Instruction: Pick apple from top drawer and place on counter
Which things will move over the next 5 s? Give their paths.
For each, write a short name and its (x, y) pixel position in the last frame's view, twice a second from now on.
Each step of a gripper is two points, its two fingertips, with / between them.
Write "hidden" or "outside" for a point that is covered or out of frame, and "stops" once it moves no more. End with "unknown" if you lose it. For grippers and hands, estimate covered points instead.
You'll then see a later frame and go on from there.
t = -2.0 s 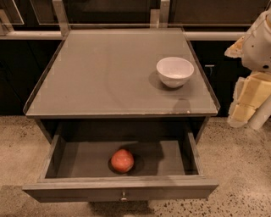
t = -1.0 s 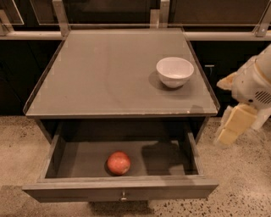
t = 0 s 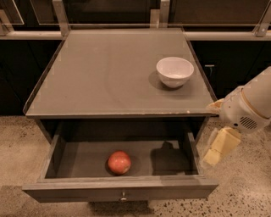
robot gripper: (205, 166)/(206, 107) (191, 172)/(194, 116) (178, 178)/(182, 125) (165, 181)/(171, 130) (153, 177)/(164, 127) (141, 174)/(156, 125) (137, 172)/(154, 124) (131, 175)/(151, 128) (124, 173)/(146, 127) (117, 171)/(139, 125) (115, 171)/(137, 126)

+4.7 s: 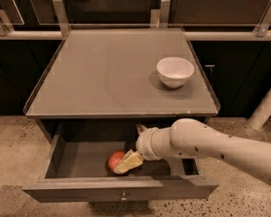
red apple: (119, 162) (119, 162) (119, 162) (119, 162) (119, 162) (119, 162) (119, 162) (119, 162) (122, 158) (124, 153) (124, 153)
robot gripper: (116, 171)/(137, 125) (114, 171)/(138, 126) (111, 170)/(136, 127) (107, 170)/(134, 127) (107, 171)/(135, 128) (108, 172)/(136, 131) (109, 173)/(138, 132) (110, 172)/(139, 133) (112, 165)/(133, 137) (115, 159)/(129, 141) (115, 159)/(129, 141)

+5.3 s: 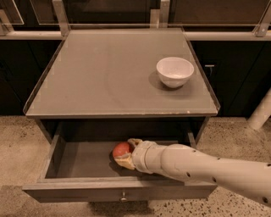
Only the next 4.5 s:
red apple: (124, 153) (126, 153) (137, 148) (148, 140) (155, 127) (158, 118) (157, 110) (148, 97) (142, 83) (132, 82)
robot gripper: (115, 159)/(129, 141) (117, 159)/(131, 140) (127, 153)/(142, 135) (137, 145)/(154, 126) (143, 134)/(161, 113) (144, 126)/(164, 103) (143, 118)/(162, 94) (137, 104)/(153, 81) (134, 87)/(147, 69) (124, 86)/(136, 67)

